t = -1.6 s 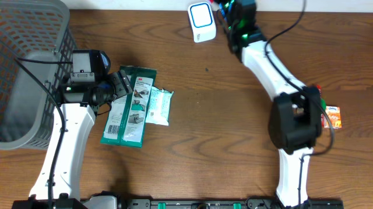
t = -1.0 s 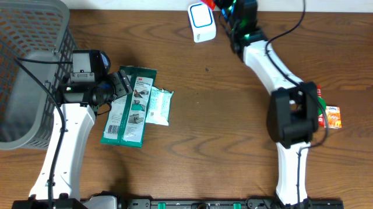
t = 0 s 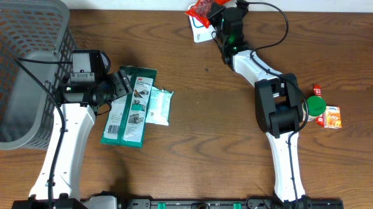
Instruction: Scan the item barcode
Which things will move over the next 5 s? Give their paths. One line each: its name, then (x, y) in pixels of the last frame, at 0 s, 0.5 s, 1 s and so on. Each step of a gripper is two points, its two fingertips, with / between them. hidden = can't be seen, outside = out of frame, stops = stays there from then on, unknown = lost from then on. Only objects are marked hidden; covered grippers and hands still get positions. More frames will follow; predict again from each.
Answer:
red snack bag: (203, 9) (204, 8) (204, 6) (230, 44) (255, 78) (272, 96) (276, 98) (276, 98) (277, 98) (283, 98) (288, 99)
robot's right gripper: (215, 5)/(215, 5) (220, 6)/(220, 6) outside (236, 28)/(236, 28) (265, 75)/(265, 75) (275, 94)/(285, 94) (269, 95)/(292, 96) (250, 88)/(254, 88) (257, 102)/(261, 101) (261, 103)/(272, 101) (241, 99)/(267, 97)

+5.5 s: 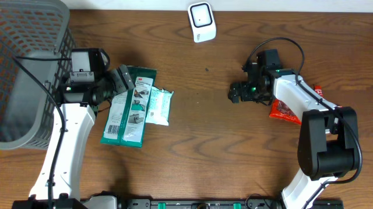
pale mint wipes packet: (159, 106) (159, 106) (163, 106) (167, 107) (171, 107) (180, 107) (190, 106) (200, 106) (200, 106) (201, 106) (206, 102)
robot's left gripper: (106, 88)/(131, 77) (139, 101)/(140, 101) (144, 97)/(146, 97) (148, 105)/(151, 105) (158, 107)/(161, 106) (178, 106)/(183, 106) (183, 107)/(189, 107) (184, 107)/(189, 107) (184, 107)/(190, 107) (183, 106)/(191, 107) (172, 104)/(185, 103)
robot's right gripper: (229, 96)/(252, 95) (226, 96)/(248, 95) (223, 96)/(245, 95) (222, 96)/(244, 94) (222, 94)/(244, 93) (221, 93)/(239, 95) (211, 94)/(226, 96) (201, 100)/(213, 99) (202, 100)/(213, 98) (202, 102)/(208, 101) (204, 102)/(204, 102)

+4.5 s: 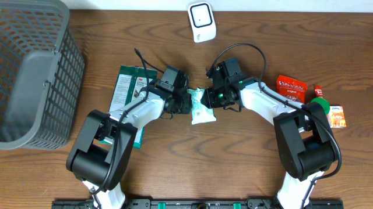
pale mint wipes packet: (201, 106) (206, 102) (210, 98) (212, 95) (209, 94) (206, 93) (205, 92) (203, 89) (199, 71) hidden hidden
robot's left gripper: (183, 106)/(191, 107) (172, 104)/(185, 103) (157, 104)/(173, 101) (175, 98)/(186, 96) (193, 89)/(198, 93) (202, 88)/(204, 89) (202, 88)/(203, 88) (202, 85)/(203, 86) (196, 67)/(198, 68) (178, 18)/(180, 20) (198, 1)/(199, 3)
robot's right gripper: (202, 102)/(208, 101) (204, 102)/(204, 102) (224, 91)/(224, 91) (214, 91)/(214, 91) (210, 88)/(210, 88) (209, 88)/(209, 88) (209, 88)/(212, 87) (224, 94)/(235, 91) (244, 95)/(266, 97) (268, 102)/(293, 109) (268, 103)/(294, 109)

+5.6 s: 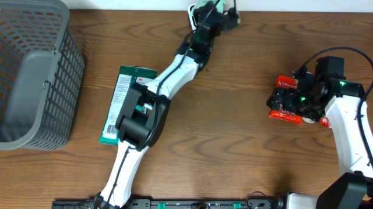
pale mint wipes packet: (208, 6) (202, 6) (201, 6) (201, 5) (207, 8) (214, 14) (212, 15) (212, 10) hidden hidden (220, 99)
robot's left gripper: (209, 2)/(209, 4) (203, 6)/(203, 8) (210, 0)/(211, 2) outside outside/(205, 1) (221, 14)/(222, 16) (210, 11)/(210, 13) (212, 9)/(212, 10) (212, 2)/(213, 4) (212, 55)/(214, 57) (215, 90)/(217, 91)

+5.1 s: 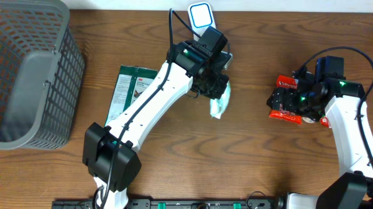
pale mint wipes packet: (220, 99) (234, 99) (250, 98) (251, 98) (256, 103) (260, 108) (263, 111) stops
green 3M package: (129, 106) (129, 106) (129, 106) (129, 106) (129, 106) (129, 106) (129, 106) (130, 107) (130, 107) (140, 106) (156, 106)
robot's left gripper: (218, 93)/(220, 93) (232, 94)/(234, 95) (249, 94)/(251, 94) (240, 81)/(252, 86) (209, 78)/(225, 85) (193, 77)/(210, 83) (132, 79)/(153, 78) (105, 92)/(126, 87) (110, 111)/(130, 105) (134, 119)/(150, 113) (159, 119)/(175, 115)
robot's right gripper: (268, 102)/(294, 108) (256, 92)/(271, 96) (248, 99)/(251, 95) (252, 97)/(252, 97) (276, 100)/(279, 100) (275, 103)/(299, 107) (249, 94)/(270, 96) (208, 102)/(230, 94) stops

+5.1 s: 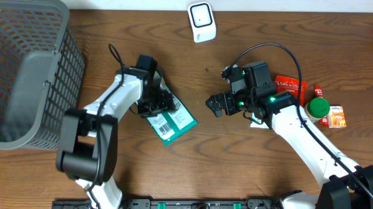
green 3M package: (160, 106) (158, 106) (156, 107) (155, 107) (155, 107) (155, 107) (155, 107) (157, 116) (158, 118) stops
robot's left gripper: (158, 113)/(175, 110) (183, 90)/(185, 89) (192, 107)/(195, 107) (182, 128)/(186, 128) (171, 91)/(177, 91) (140, 65)/(146, 64) (144, 72)/(150, 71) (161, 82)/(167, 82) (151, 74)/(154, 74) (126, 94)/(127, 94) (133, 105)/(134, 105)
robot's right gripper: (207, 103)/(230, 95) (232, 96)/(256, 95) (239, 95)/(265, 96) stops

